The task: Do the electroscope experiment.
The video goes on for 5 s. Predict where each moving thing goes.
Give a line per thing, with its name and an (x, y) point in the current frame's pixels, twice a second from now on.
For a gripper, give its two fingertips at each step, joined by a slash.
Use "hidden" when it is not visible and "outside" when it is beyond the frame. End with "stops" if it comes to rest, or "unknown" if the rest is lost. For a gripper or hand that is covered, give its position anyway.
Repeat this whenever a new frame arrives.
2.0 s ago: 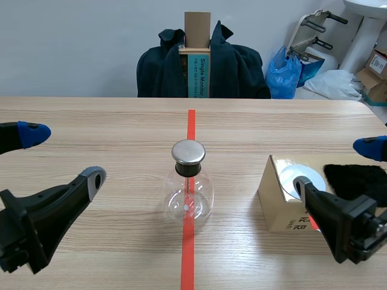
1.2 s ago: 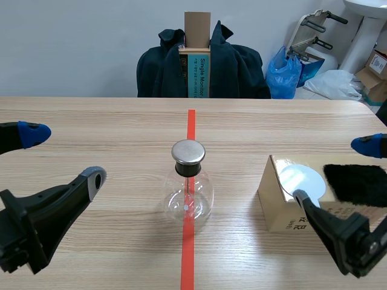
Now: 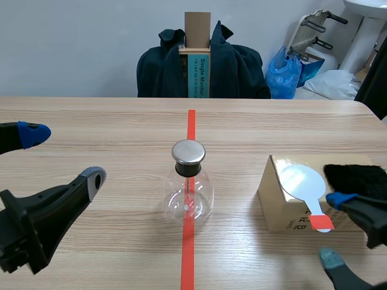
white paddle with red-taped handle: (307, 193) (307, 193) (307, 193) (307, 193) (316, 178) hidden hidden hidden hidden hidden hidden
robot's left gripper: (46, 135)/(96, 168) (46, 135)/(96, 169) (46, 136)/(97, 172) (46, 136)/(97, 172) (46, 136)/(97, 172) (46, 136)/(97, 172) (46, 136)/(97, 172) (47, 137)/(97, 174) (47, 137)/(97, 174) (49, 145)/(97, 181) (128, 210)/(128, 210)
robot's right gripper: (324, 251)/(335, 201) (305, 240)/(317, 192) (311, 237)/(324, 189) (316, 219)/(319, 210) (334, 194)/(335, 193) outside outside outside stops

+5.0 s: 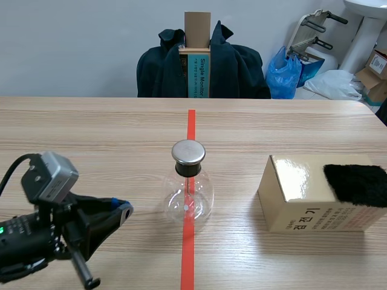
white paddle with red-taped handle: hidden hidden hidden hidden hidden (243, 129) (213, 142) (198, 151) (226, 138) (244, 130) (218, 142)
robot's left gripper: (128, 210)/(128, 210) (148, 201)/(148, 201) (151, 198)/(151, 198) stops
robot's right gripper: outside outside outside (314, 53)/(315, 52) (264, 136)/(264, 136) (257, 142)/(257, 141) (230, 154)/(230, 153) (215, 166)/(215, 165) (232, 155)/(232, 154) (274, 139)/(274, 138) (228, 158)/(228, 157)

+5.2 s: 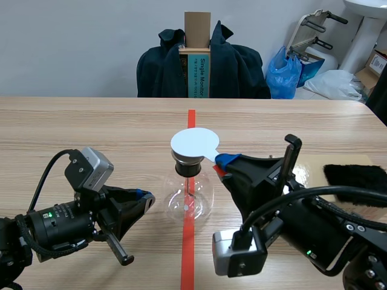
white paddle with red-taped handle: (201, 149) (190, 156) (237, 133) (325, 126) hidden hidden hidden hidden hidden (376, 176) (366, 191)
robot's left gripper: (151, 198)/(151, 198) (151, 198)/(151, 198) (151, 198)/(151, 198) (151, 198)/(151, 198) (151, 198)/(151, 198) (151, 198)/(151, 198) (121, 203)/(121, 203) (87, 177)/(117, 235) (86, 175)/(117, 231) stops
robot's right gripper: (219, 163)/(219, 163) (210, 171)/(210, 170) (251, 146)/(252, 145) (334, 138)/(335, 137) outside outside outside outside outside outside outside

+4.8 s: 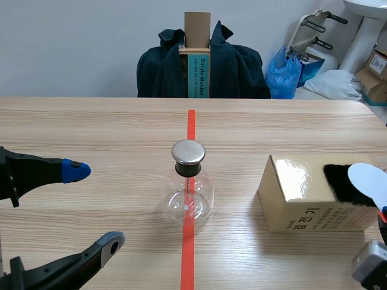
white paddle with red-taped handle: (374, 188) (354, 195) (365, 195) (377, 191) (365, 191) (362, 192) (364, 192) hidden hidden hidden hidden
robot's left gripper: (86, 174)/(117, 230) (86, 175)/(117, 231) (86, 175)/(117, 231) (86, 175)/(117, 231) (86, 175)/(117, 231) (86, 175)/(117, 231) (86, 175)/(117, 231) (86, 175)/(117, 231) (86, 175)/(117, 231) (87, 177)/(117, 235) (88, 183)/(117, 241)
robot's right gripper: outside (372, 221)/(373, 220) outside (367, 223)/(368, 222) outside (375, 218)/(376, 217) (377, 217)/(377, 216) (367, 217)/(368, 216) outside outside outside

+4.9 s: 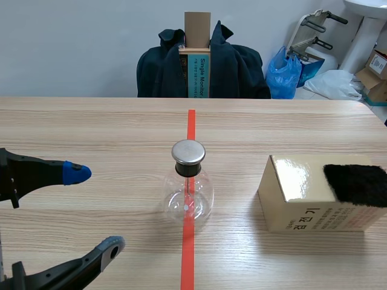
white paddle with red-taped handle: hidden hidden hidden (280, 44) (252, 106) (245, 127) (231, 128) (213, 144) (196, 153) (199, 152) (224, 140)
robot's left gripper: (87, 177)/(117, 235) (126, 199)/(126, 199) (153, 191)/(153, 191) stops
robot's right gripper: outside outside outside (280, 69)/(281, 68) (259, 114)/(260, 113) (256, 143)/(257, 142) (244, 146)/(244, 145) (229, 161)/(229, 160) (212, 171)/(213, 170) (212, 169)/(212, 168) (241, 154)/(241, 153)

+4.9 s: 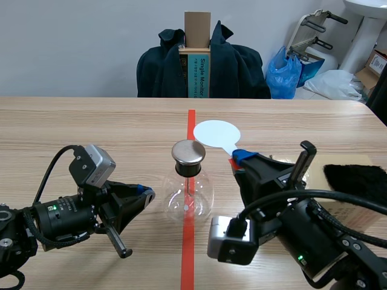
white paddle with red-taped handle: (222, 140) (233, 139) (224, 142) (201, 151) (200, 152) (215, 146) (230, 140) (226, 141) (218, 144) (209, 147) (222, 143)
robot's right gripper: (234, 157)/(234, 156) (262, 151)/(262, 150) (237, 158)/(237, 157) (214, 170)/(214, 169) (218, 167)/(218, 166) (257, 151)/(257, 150) (253, 152)/(253, 151) (226, 162)/(227, 161) (223, 164)/(223, 163) stops

